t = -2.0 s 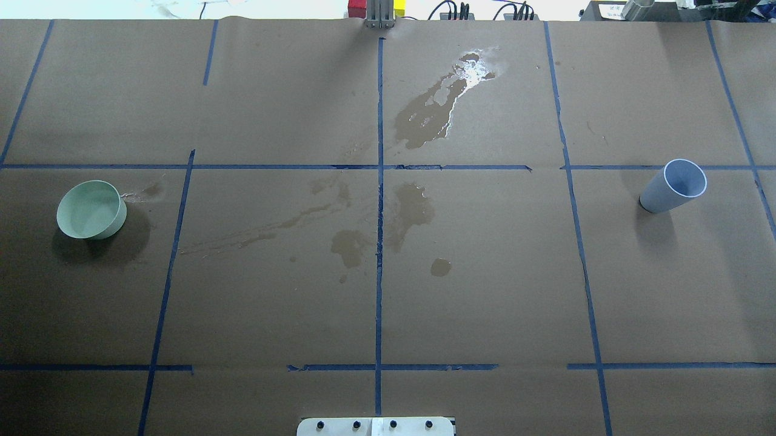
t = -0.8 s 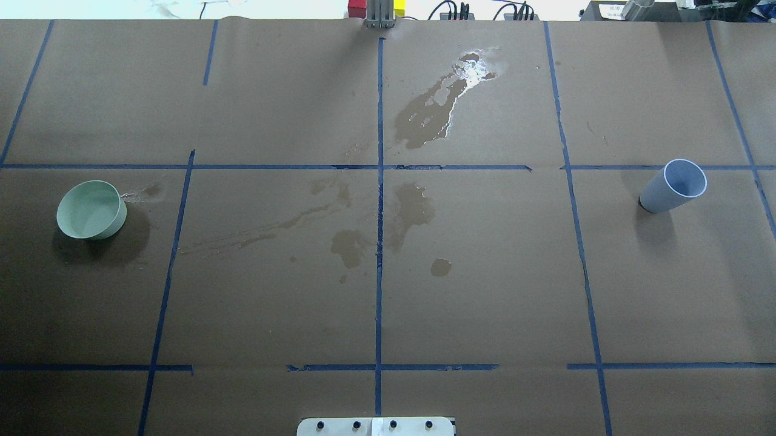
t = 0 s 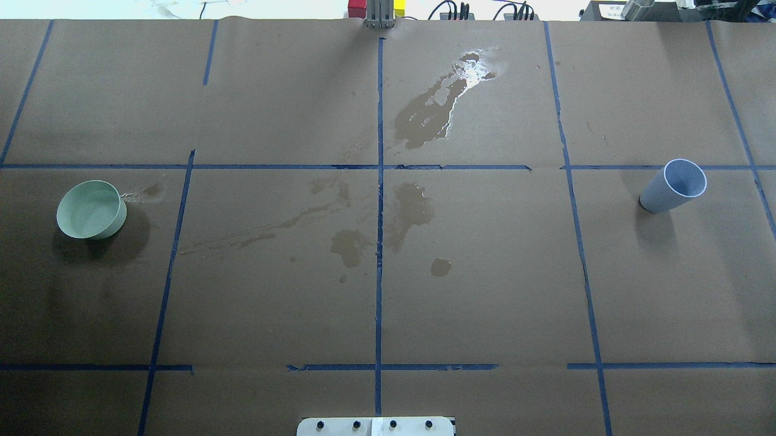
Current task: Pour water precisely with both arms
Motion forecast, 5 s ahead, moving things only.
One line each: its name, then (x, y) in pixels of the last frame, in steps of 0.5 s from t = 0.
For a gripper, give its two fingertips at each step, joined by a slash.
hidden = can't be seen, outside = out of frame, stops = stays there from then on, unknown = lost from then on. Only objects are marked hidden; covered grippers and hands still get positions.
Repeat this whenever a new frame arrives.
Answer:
light green bowl: (92, 211) (92, 211) (92, 211) (92, 211) (96, 213) (116, 202) (182, 174) (280, 173) (349, 191) (377, 202) (377, 203)
robot's left gripper: outside (10, 201)/(52, 197) (32, 212)/(72, 209) (48, 220)/(87, 219) (74, 223)/(87, 223) (93, 212)/(95, 212) (155, 176)/(157, 176) (267, 187)/(268, 187) (337, 208)/(339, 207) (352, 212)/(353, 212) (338, 211)/(362, 205)

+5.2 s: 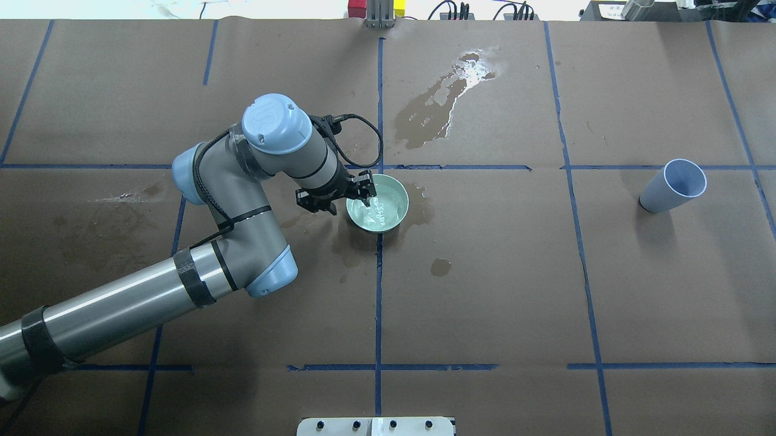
robot's left gripper: (327, 205)/(363, 197) (260, 179)/(308, 172) (184, 160)/(231, 157) (164, 163)/(211, 161) stops
robot's right gripper: outside outside outside (768, 162)/outside (728, 183)/outside (705, 202)/(755, 195) (665, 217)/(713, 211) (652, 222)/(697, 217) (638, 220)/(682, 215) (651, 208)/(697, 204) (645, 192)/(691, 188)

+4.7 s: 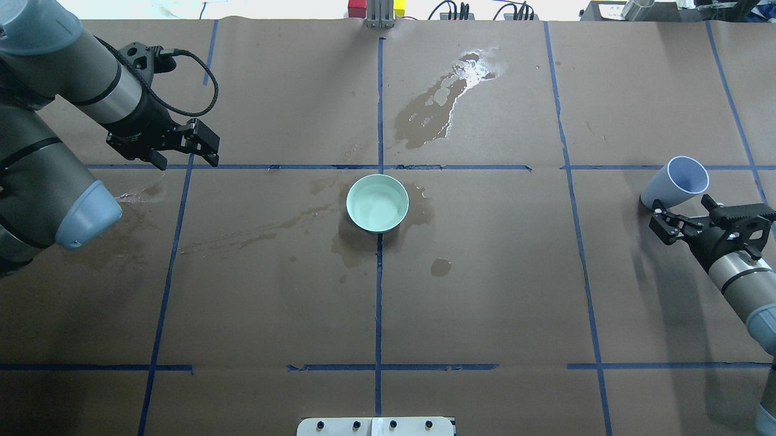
blue cup: (674, 184) (673, 182) (673, 182) (671, 177) (669, 175) (666, 168) (646, 147) (614, 124) (566, 117) (492, 119) (446, 145)
robot's right gripper: (653, 202)/(699, 198) (644, 189)/(689, 186) (643, 184)/(688, 181) (636, 180)/(680, 177) (637, 178)/(677, 175) (634, 170)/(670, 168) (621, 150)/(659, 142) (568, 130)/(606, 120) (507, 118)/(544, 107) (456, 140)/(493, 128) (435, 157)/(469, 141)

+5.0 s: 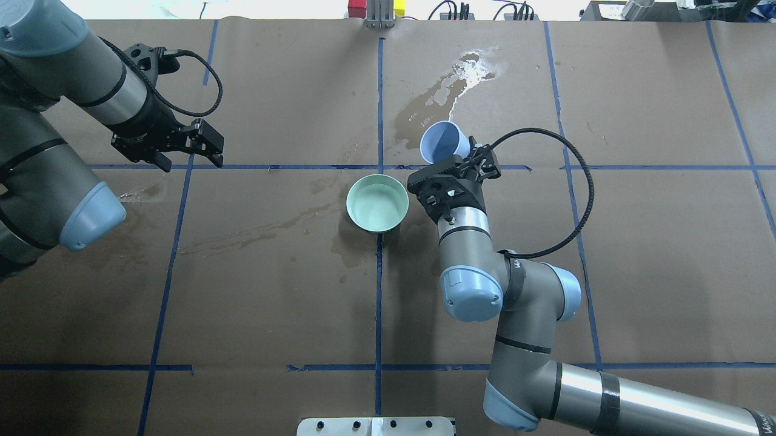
blue cup: (446, 145) (433, 155) (427, 163) (429, 168) (432, 173) (432, 176) (432, 176) (432, 176) (429, 174) (423, 170) (409, 168)
robot's right gripper: (435, 157)/(469, 141) (428, 167)/(457, 146) (426, 173)/(448, 149) (429, 177)/(442, 150) (431, 179)/(437, 152) (433, 179)/(434, 152) (434, 179)/(432, 152) (435, 179)/(431, 152) (432, 178)/(429, 150) (422, 176)/(428, 147) (404, 180)/(432, 156)

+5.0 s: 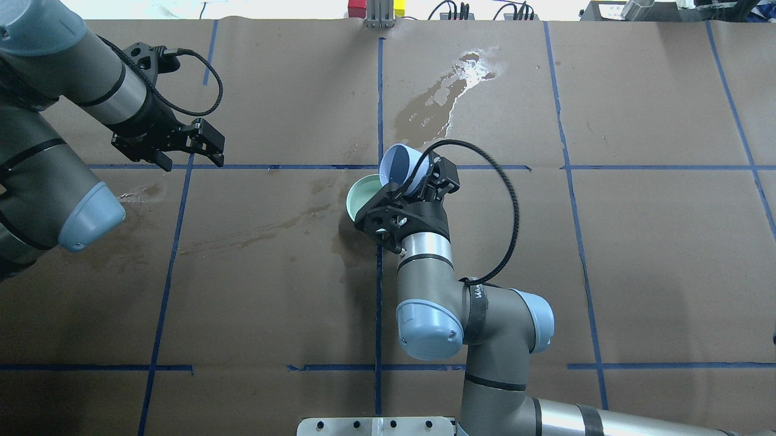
blue cup: (409, 168) (407, 165) (458, 160) (513, 158) (577, 160) (623, 173) (668, 187) (678, 193) (680, 195) stops
robot's right gripper: (404, 180)/(432, 156) (393, 177)/(432, 164) (417, 168)/(457, 164) (495, 165)/(534, 161) (581, 171)/(619, 166) (624, 184)/(660, 179) (641, 194)/(677, 189) (645, 196)/(681, 191) (648, 198)/(684, 193) (645, 200)/(689, 194) (653, 203)/(696, 197)

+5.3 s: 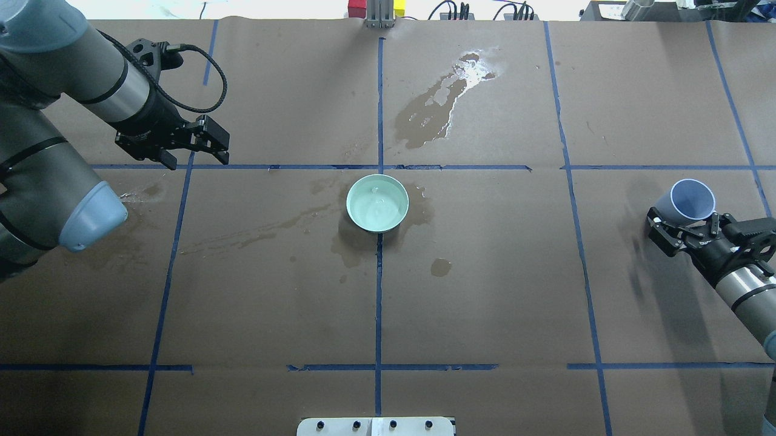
robot's left gripper: (177, 165)/(225, 160) (177, 165)/(225, 160) (179, 166)/(227, 160) (189, 170)/(238, 162) (208, 177)/(257, 169) (245, 192)/(293, 182) (271, 199)/(319, 188) (285, 198)/(330, 186) (314, 202)/(357, 189) (330, 211)/(368, 199) (337, 219)/(367, 210)
robot's right gripper: (650, 210)/(692, 204) (669, 229)/(708, 222) (707, 247)/(745, 237) (730, 248)/(768, 237) (771, 215)/outside outside outside outside outside stops

